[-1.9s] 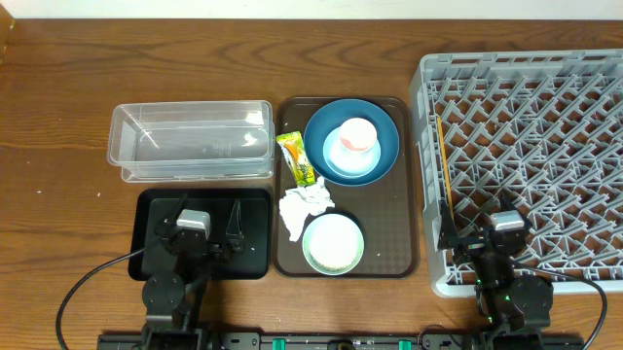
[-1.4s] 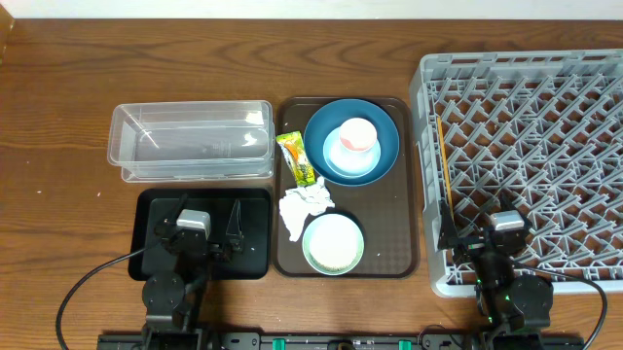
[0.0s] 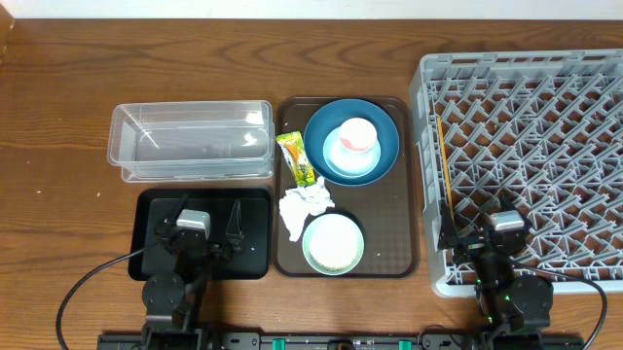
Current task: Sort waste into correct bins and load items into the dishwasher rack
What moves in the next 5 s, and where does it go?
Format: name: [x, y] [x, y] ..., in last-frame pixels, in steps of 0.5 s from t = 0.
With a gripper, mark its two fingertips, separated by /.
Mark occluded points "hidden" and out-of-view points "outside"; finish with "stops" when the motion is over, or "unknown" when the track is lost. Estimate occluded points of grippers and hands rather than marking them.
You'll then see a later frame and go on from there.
robot's left gripper: [190, 195]/[239, 203] [190, 195]/[239, 203] [197, 196]/[244, 204] [223, 216]/[262, 229] [215, 217]/[257, 208] [251, 217]/[256, 215] [286, 196]/[294, 195] [283, 194]/[309, 189] [286, 199]/[311, 194] [296, 208]/[320, 205] [308, 208]/[309, 208]

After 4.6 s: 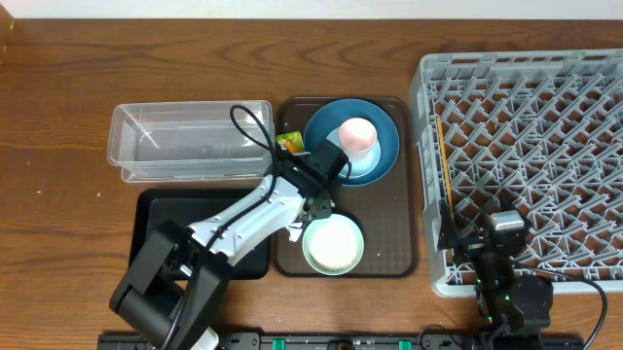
crumpled white napkin: [305, 206] [305, 206] [305, 204] [246, 222] [222, 222] [222, 222] [219, 222] [216, 215] [214, 184] [213, 153] hidden
robot's left gripper: [297, 209]/[319, 206] [308, 208]/[309, 208] [307, 193]/[308, 193] [238, 200]/[239, 200] [201, 210]/[203, 209] [191, 216]/[225, 198] [209, 231]/[243, 213] [218, 233]/[248, 219] [235, 228]/[236, 228] [234, 179]/[236, 178] [234, 129]/[237, 128]

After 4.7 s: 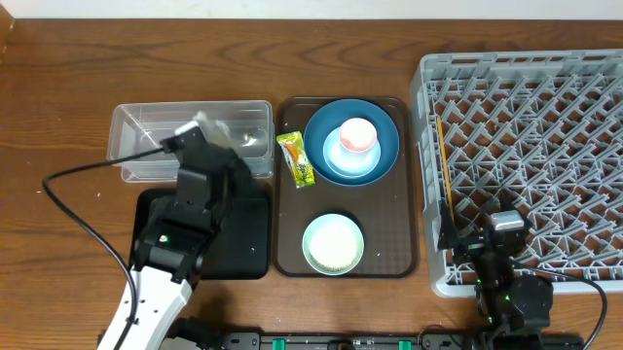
robot's left gripper: [231, 149]/[232, 148] [235, 130]/[244, 126] [221, 135]/[248, 121] [230, 168]/[259, 157] [261, 172]/[286, 167] [278, 170]/[301, 166] [289, 172]/[311, 168] [287, 174]/[308, 169] [288, 178]/[309, 172] stops

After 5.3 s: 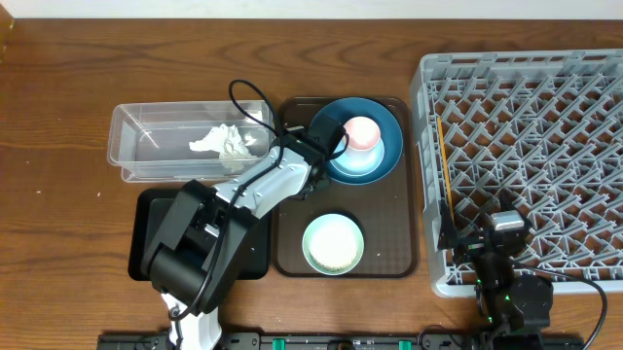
robot's left gripper: [292, 181]/[311, 177] [298, 183]/[299, 183] [295, 181]/[296, 181] [253, 213]/[255, 213] [228, 247]/[230, 245] [220, 254]/[238, 237] [258, 219]/[282, 209] [317, 228]/[339, 229] [248, 232]/[270, 226] [197, 243]/[218, 228] [212, 253]/[231, 239]

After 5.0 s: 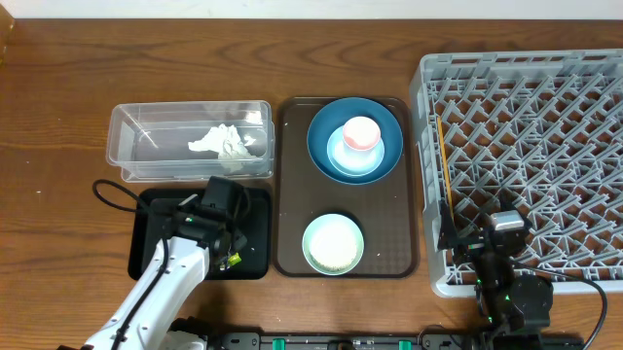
yellow-green snack wrapper: [216, 238] [216, 238] hidden [217, 155] [230, 124] [229, 112] [231, 108] [244, 133] stops
robot's left gripper: [212, 253]/[231, 239] [219, 256]/[229, 248] [224, 251]/[225, 250] [226, 172]/[227, 171] [239, 141]/[240, 140] [247, 140]/[249, 139] [233, 123]/[234, 122] [240, 140]/[247, 133] [248, 147]/[255, 140] [251, 149]/[259, 143] [253, 152]/[256, 150]

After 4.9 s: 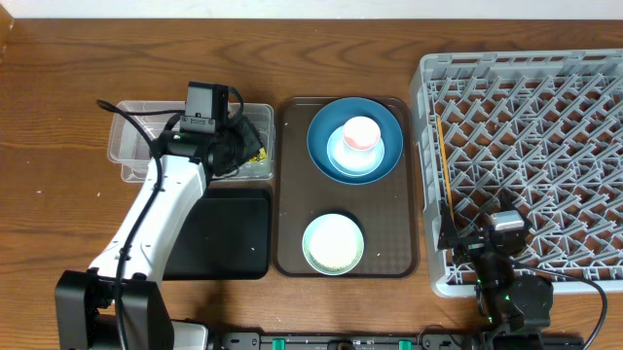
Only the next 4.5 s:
light green bowl of rice: [333, 244] [333, 244] [333, 244] [333, 244] [333, 244] [333, 244] [333, 244] [332, 244] [328, 243] [311, 237]
robot's left gripper: [252, 145]/[256, 142] [290, 176]/[293, 175] [356, 249]/[365, 252] [367, 257]/[377, 261] [359, 247]/[372, 253] [363, 243]/[377, 248] [362, 244]/[376, 250] [363, 244]/[376, 249] [355, 249]/[369, 254] [330, 237]/[343, 243]

